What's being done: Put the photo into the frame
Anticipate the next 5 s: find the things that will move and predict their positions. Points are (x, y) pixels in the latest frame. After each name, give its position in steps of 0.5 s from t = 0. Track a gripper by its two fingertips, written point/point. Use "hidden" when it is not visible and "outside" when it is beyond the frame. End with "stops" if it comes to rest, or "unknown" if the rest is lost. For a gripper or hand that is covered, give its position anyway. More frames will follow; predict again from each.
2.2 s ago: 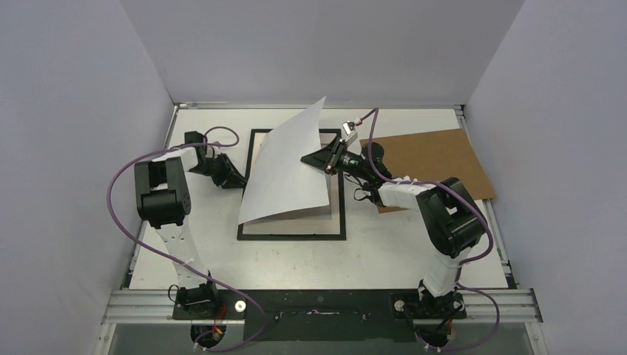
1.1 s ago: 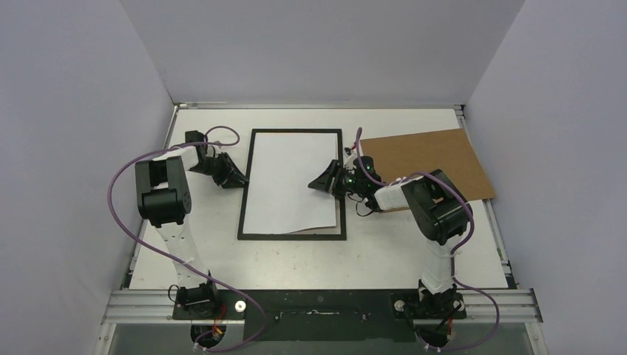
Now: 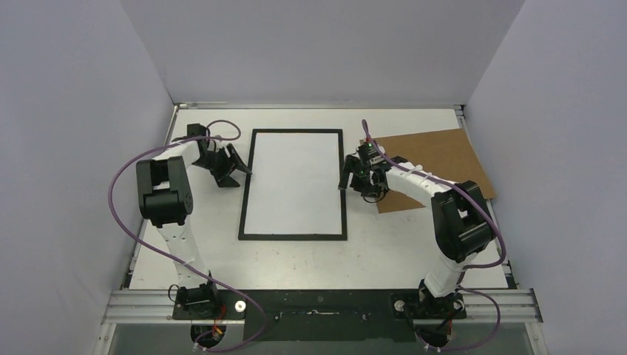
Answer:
brown backing board: (424, 170) (424, 170) (424, 170) (425, 180) (426, 193) (427, 201) (427, 201) (419, 197) (414, 195) (409, 192) (401, 189)
robot's left gripper: (239, 184)/(251, 173) (229, 169)/(245, 158) (288, 158)/(304, 152) (317, 151)/(332, 149) (351, 163)/(364, 165) (358, 161)/(372, 165) (363, 166)/(370, 169) (354, 165)/(359, 167) (348, 165)/(354, 167) (342, 166)/(348, 167) (340, 164)/(345, 165)
robot's right gripper: (340, 188)/(362, 194) (374, 160)/(398, 168) (397, 173)/(420, 183) (404, 199)/(424, 212) (396, 216)/(418, 232) (403, 231)/(421, 254) (395, 224)/(406, 249) (387, 217)/(394, 242) (387, 216)/(395, 242) (383, 216)/(393, 241) (381, 216)/(392, 240)

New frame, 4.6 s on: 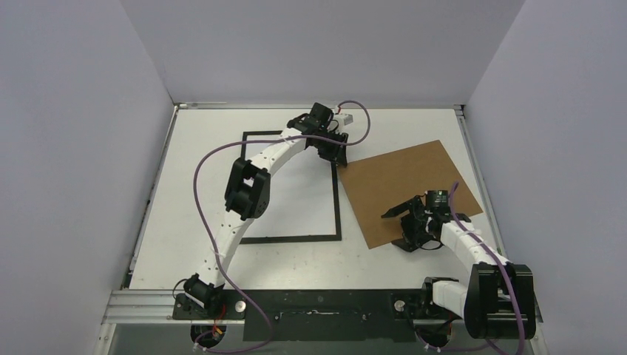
brown backing board: (408, 191) (398, 188) (381, 183) (379, 181) (380, 181) (382, 181) (386, 176) (383, 171) (385, 169) (381, 156) (373, 153)
robot's left gripper: (342, 164)/(347, 166) (335, 165)/(340, 166) (311, 172)/(323, 173) (299, 173)/(317, 170) (308, 175)/(318, 172) (314, 171)/(319, 168) (322, 160)/(324, 155) (328, 170)/(330, 166) (332, 166)/(333, 165) (334, 140)/(335, 140) (322, 135)/(323, 135)
robot's right gripper: (383, 216)/(393, 241) (378, 216)/(390, 239) (372, 210)/(385, 232) (378, 210)/(395, 230) (377, 209)/(395, 228) (375, 208)/(393, 227) (373, 207)/(387, 224) (368, 202)/(380, 219) (367, 203)/(380, 220) (386, 170)/(406, 185) (379, 123)/(405, 112)

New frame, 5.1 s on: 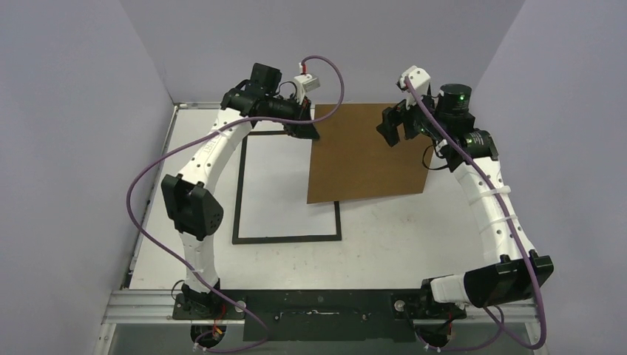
brown backing board: (370, 154) (362, 153) (359, 157) (359, 157) (359, 155) (362, 146) (356, 119) (334, 122) (304, 159) (290, 164) (287, 172)
robot's left gripper: (319, 136)/(320, 136) (309, 140)/(309, 141) (303, 151)/(303, 153) (301, 148)/(301, 150) (300, 147)/(300, 149) (286, 116)/(302, 143) (221, 92)/(254, 102) (202, 158)/(225, 146) (221, 178)/(232, 170) (227, 178)/(235, 171) (233, 175)/(238, 170)
robot's right gripper: (379, 127)/(403, 108) (380, 134)/(395, 108) (376, 140)/(387, 112) (373, 142)/(382, 115) (365, 145)/(366, 140) (365, 144)/(366, 141) (368, 104)/(370, 102) (356, 95)/(358, 95) (330, 138)/(331, 139) (315, 146)/(317, 148) (311, 148)/(313, 149)

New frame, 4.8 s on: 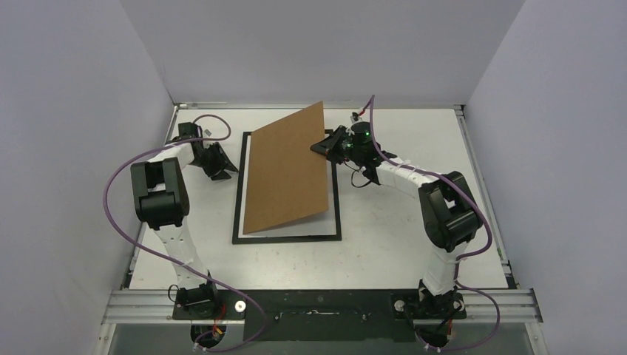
robot's right gripper: (312, 147)/(313, 149) (312, 149)/(313, 150) (312, 154)/(313, 155) (312, 155)/(313, 156) (313, 157)/(314, 159) (313, 157)/(314, 159) (313, 158)/(314, 159) (311, 163)/(326, 171) (313, 168)/(330, 174) (320, 168)/(330, 170) (323, 166)/(326, 167)

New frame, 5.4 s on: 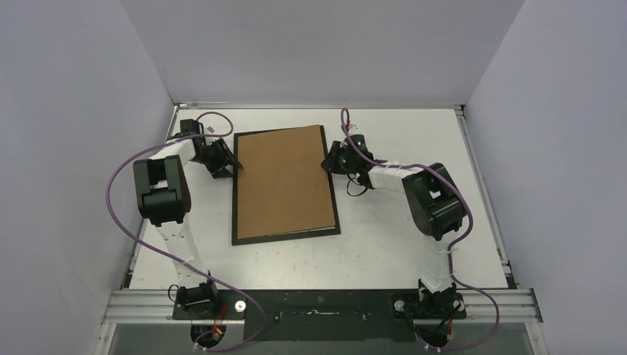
black picture frame: (283, 183) (283, 183) (283, 183) (283, 183) (307, 186) (318, 188) stops
brown backing board: (284, 181) (283, 182) (283, 182) (283, 182) (307, 185) (318, 187) stops
robot's left gripper: (233, 174)/(241, 167) (232, 175)/(242, 166) (232, 175)/(242, 168) (234, 174)/(243, 169) (255, 176)/(264, 170) (257, 164)/(271, 156) (268, 137)/(277, 134) (276, 136)/(281, 135) (281, 145)/(286, 145) (271, 143)/(283, 140) (256, 185)/(272, 179)
robot's right gripper: (322, 164)/(326, 164) (320, 164)/(332, 166) (318, 163)/(325, 165) (318, 169)/(326, 171) (329, 171)/(343, 174) (364, 167)/(382, 175) (370, 182)/(387, 192) (371, 184)/(388, 194) (370, 189)/(387, 199) (368, 192)/(390, 200) (362, 223)/(386, 221)

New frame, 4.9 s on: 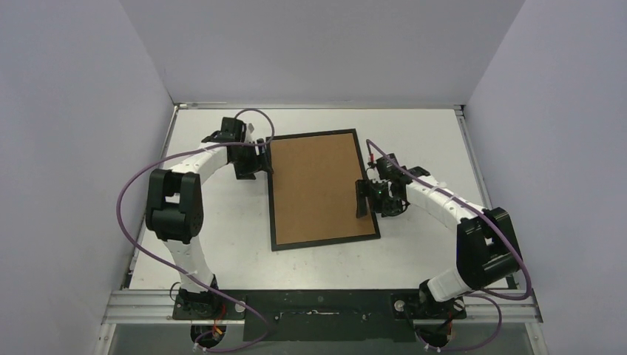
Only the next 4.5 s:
black picture frame: (319, 188) (319, 188) (319, 188) (319, 188) (318, 187) (317, 186) (314, 184) (309, 181) (306, 179) (303, 176)
brown backing board: (319, 187) (319, 187) (319, 187) (319, 187) (318, 187) (317, 186) (314, 184) (309, 181) (306, 179) (303, 176)
robot's left gripper: (256, 176)/(273, 171) (259, 194)/(275, 187) (260, 193)/(276, 187) (261, 192)/(277, 186) (261, 192)/(278, 185) (261, 192)/(278, 185) (262, 195)/(280, 187) (257, 184)/(274, 174) (251, 183)/(268, 174) (239, 181)/(255, 170)
robot's right gripper: (359, 216)/(383, 215) (365, 235)/(387, 230) (363, 234)/(383, 229) (363, 234)/(383, 228) (362, 230)/(383, 224) (355, 221)/(377, 215) (357, 221)/(380, 224) (338, 217)/(359, 217) (332, 231)/(354, 223) (333, 227)/(353, 219)

